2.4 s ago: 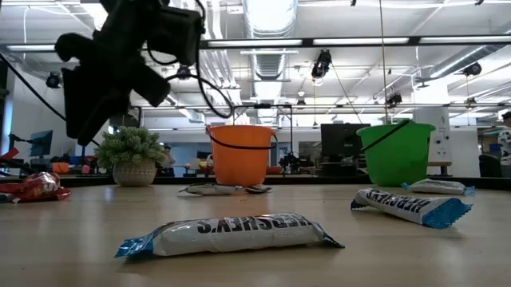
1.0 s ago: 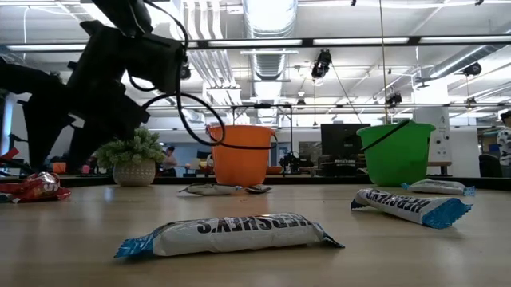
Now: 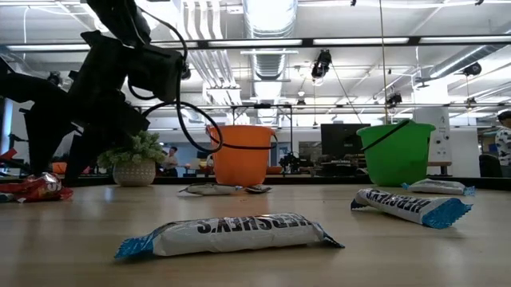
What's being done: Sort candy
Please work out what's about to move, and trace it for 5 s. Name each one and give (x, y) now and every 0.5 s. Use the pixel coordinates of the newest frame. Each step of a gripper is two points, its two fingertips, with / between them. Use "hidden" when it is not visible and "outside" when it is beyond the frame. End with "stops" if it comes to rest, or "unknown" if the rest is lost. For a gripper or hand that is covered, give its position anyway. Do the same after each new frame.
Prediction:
red wrapped candy: (38, 188) (44, 187) (48, 177) (92, 109) (151, 41) (195, 8) (214, 4) (225, 4) (228, 11) (236, 8) (238, 9)
robot's left gripper: (67, 182)/(38, 176) (55, 197)/(24, 192) (49, 186)/(47, 185) (72, 120)/(72, 120) (153, 37)/(153, 37) (203, 17)/(203, 17) (226, 5)/(226, 5) (232, 6)/(232, 6) (233, 18)/(233, 18) (241, 12)/(241, 12) (243, 9)/(243, 9)
robot's right gripper: outside outside outside outside (362, 2)/(370, 11) (289, 14)/(302, 27) outside/(256, 8) outside/(252, 8) outside outside/(252, 12) (242, 6)/(246, 12)

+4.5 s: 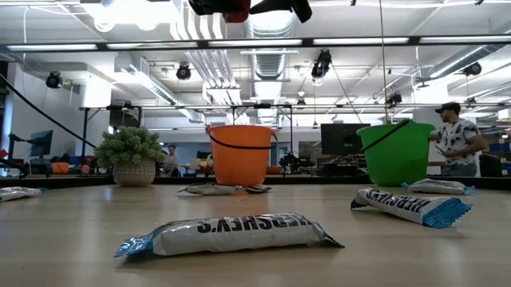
red wrapped candy: (236, 8) (238, 9) (239, 6) (256, 30) (297, 70) (333, 90) (359, 97) (384, 104) (383, 107) (382, 110) hidden
robot's left gripper: (241, 12)/(241, 12) (243, 9)/(243, 9) (243, 10)/(243, 9) (239, 1)/outside (234, 12)/(235, 7) (231, 15)/(232, 11) (224, 25)/(224, 22) stops
robot's right gripper: outside/(252, 12) (242, 6)/(246, 12) (244, 9)/(245, 10) (259, 28)/(259, 28) (301, 71)/(301, 71) (342, 92)/(342, 92) (377, 102)/(377, 101) (381, 102)/(381, 102) (381, 102)/(381, 102) (380, 105)/(380, 105) (390, 106)/(393, 106)

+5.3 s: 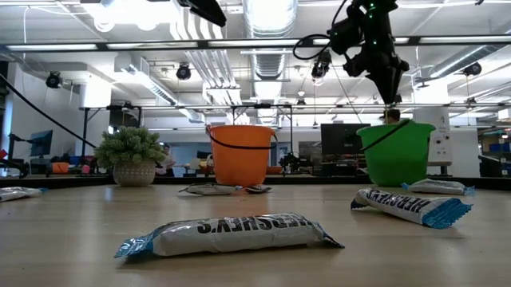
robot's left gripper: (224, 24)/(225, 21) (230, 18)/(232, 14) (207, 38)/(208, 34) (182, 49)/(181, 44) (168, 44)/(161, 34) (166, 44)/(158, 33) (156, 41)/(148, 30) (155, 37)/(146, 26) (152, 32)/(143, 20) (147, 25)/(138, 12) (148, 24)/(139, 11)
robot's right gripper: (388, 105)/(391, 105) (377, 92)/(380, 95) (358, 68)/(359, 74) (339, 45)/(340, 54) (327, 30)/(331, 39) (354, 55)/(357, 65) (355, 86)/(358, 96) (350, 75)/(353, 87) (338, 77)/(355, 94) (390, 115)/(415, 124) (398, 160)/(427, 168)

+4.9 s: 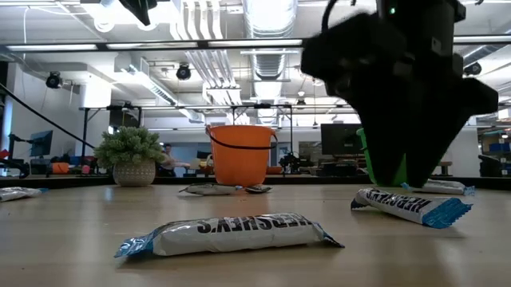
white Hershey's candy bar: (410, 207) (407, 201) (426, 199) (358, 145) (291, 91) (268, 91) (256, 90) (246, 88) (239, 103) hidden hidden
robot's left gripper: (148, 24)/(139, 11) (148, 24)/(140, 11) (148, 24)/(140, 11) (148, 24)/(140, 11) (148, 24)/(140, 11) (149, 24)/(141, 11) (152, 23)/(145, 10) (156, 21)/(150, 8) (156, 21)/(151, 8) (161, 27)/(157, 15) (136, 30)/(127, 14)
robot's right gripper: (393, 153)/(422, 162) (394, 179)/(423, 188) (417, 197)/(418, 197) (359, 97)/(360, 98) (280, 76)/(280, 77) (259, 90)/(260, 91) (250, 91)/(251, 91) (243, 87)/(243, 87) (237, 88)/(242, 94) (238, 80)/(245, 88) (257, 36)/(262, 43)

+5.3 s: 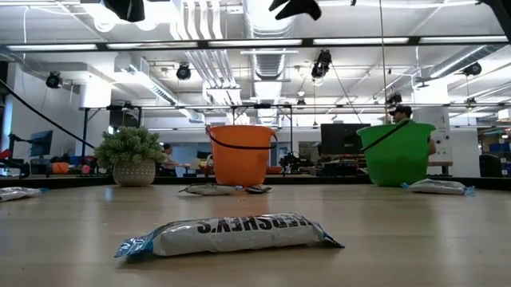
robot's left gripper: (123, 18)/outside (78, 8)/outside outside outside outside outside outside outside outside outside (56, 32)/(55, 31)
robot's right gripper: (273, 15)/(278, 22) (299, 25)/(305, 31) (300, 26)/(307, 33) (296, 21)/(303, 29) (295, 18)/(302, 26) (295, 17)/(303, 25) (297, 16)/(304, 24) (297, 16)/(304, 24) (297, 16)/(304, 24) (299, 14)/(304, 21) (297, 8)/(302, 15)

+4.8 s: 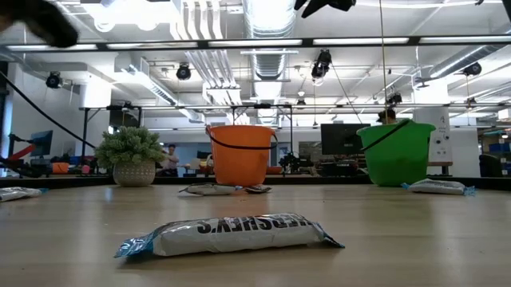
brown wrapped candy: (2, 22) hidden (173, 1) (201, 6) (215, 4) (217, 3) (220, 2) (232, 5) (243, 8) hidden hidden
robot's left gripper: outside (145, 8)/(145, 8) outside (206, 11)/(206, 11) (220, 9)/(221, 9) (226, 5)/(226, 5) (226, 5)/(226, 5) (222, 8)/(223, 4) (211, 15)/(211, 11) (209, 15)/(209, 11) (203, 20)/(202, 17)
robot's right gripper: (298, 12)/(304, 19) outside outside outside outside outside outside outside outside outside outside

